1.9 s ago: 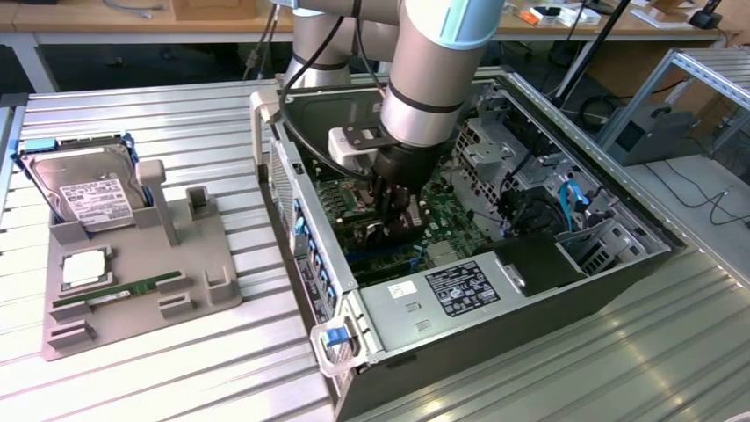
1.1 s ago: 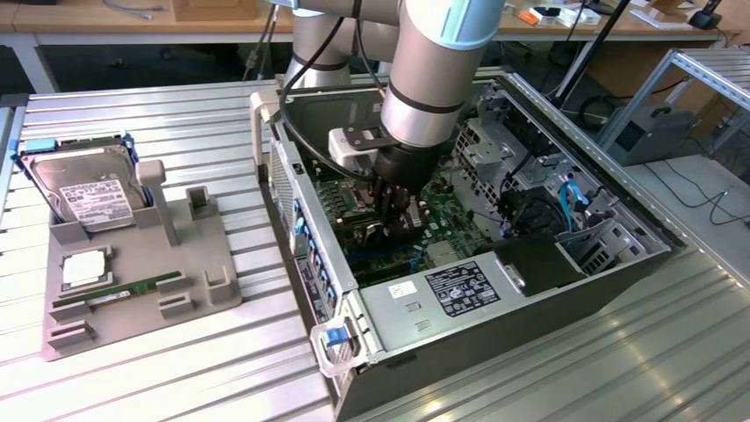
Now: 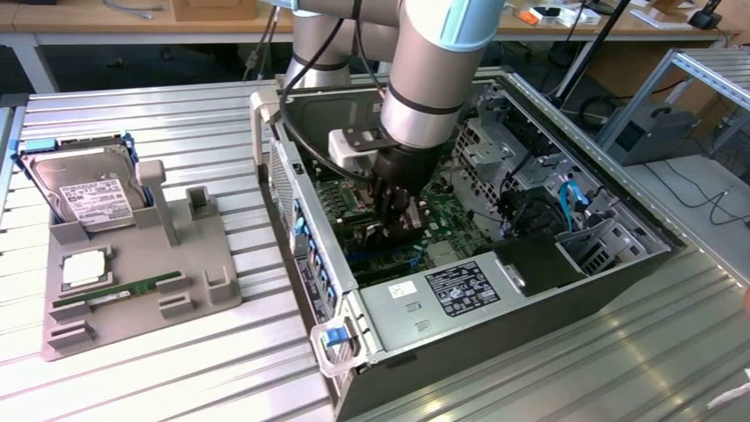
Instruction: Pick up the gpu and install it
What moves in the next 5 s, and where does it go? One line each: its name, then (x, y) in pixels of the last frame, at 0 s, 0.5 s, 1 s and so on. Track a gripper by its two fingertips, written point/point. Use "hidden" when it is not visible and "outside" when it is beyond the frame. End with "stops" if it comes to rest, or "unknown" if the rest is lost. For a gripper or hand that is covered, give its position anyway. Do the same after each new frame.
gripper: (378, 229)/(383, 239) (378, 230)/(382, 240) (378, 230)/(382, 240) (376, 225)/(385, 244) (376, 215)/(387, 239) (380, 205)/(383, 210) (393, 207)/(393, 207) (417, 205)/(417, 206) (429, 203)/(429, 203) (411, 208)/(411, 208) (380, 218)/(381, 218)

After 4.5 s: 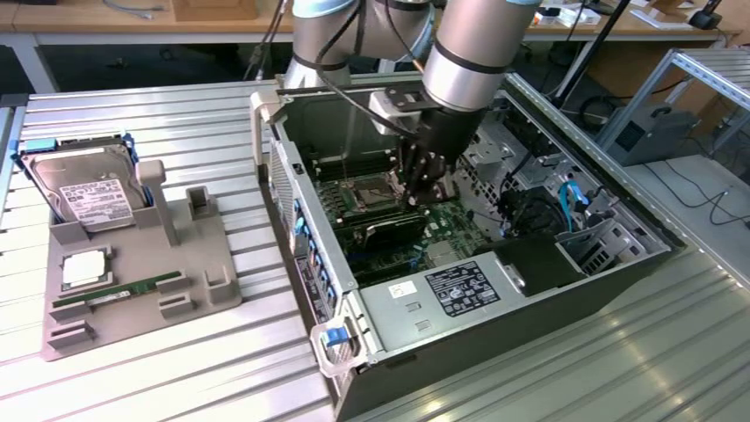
gripper: (411, 208)/(411, 208) (380, 218)/(381, 218) (371, 221)/(371, 221) (364, 223)/(364, 223) (362, 224)/(363, 225) (362, 229)/(362, 229) (363, 230)/(363, 230) (362, 227)/(363, 228) (361, 225)/(361, 226) (360, 227)/(360, 228) (348, 226)/(348, 227)

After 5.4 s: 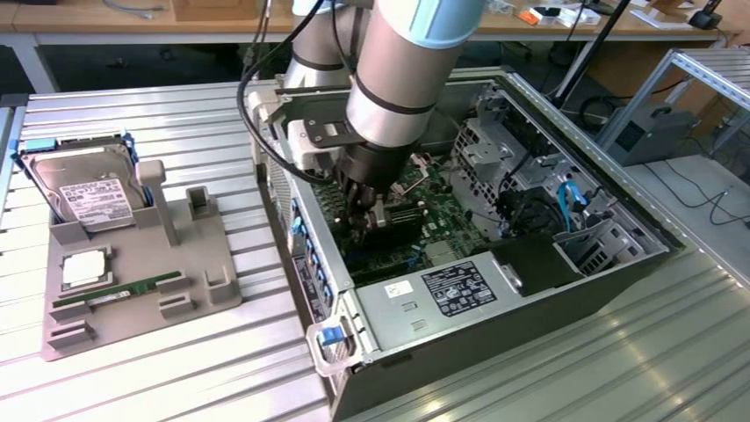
gripper: (345, 226)/(345, 226) (345, 219)/(346, 219) (353, 219)/(354, 219) (355, 220)/(355, 221) (355, 223)/(355, 223) (357, 229)/(357, 229) (359, 233)/(359, 234) (359, 236)/(359, 237) (357, 232)/(357, 232) (347, 228)/(347, 228) (342, 230)/(342, 230)

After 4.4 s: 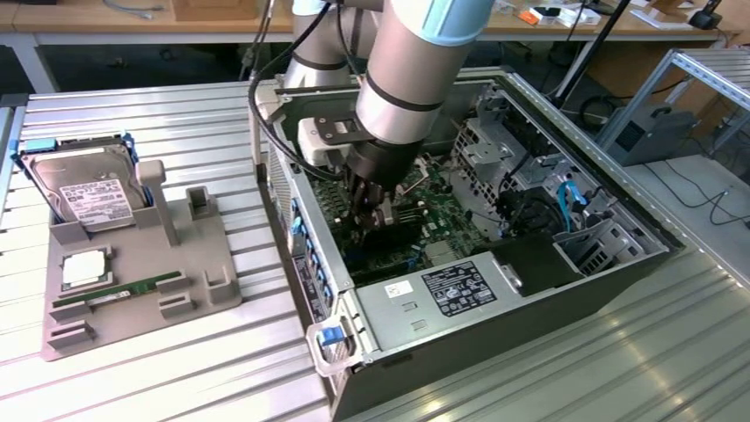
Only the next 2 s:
gripper: (350, 227)/(350, 228) (342, 230)/(342, 230) (343, 229)/(343, 229) (346, 217)/(346, 217) (371, 212)/(371, 212)

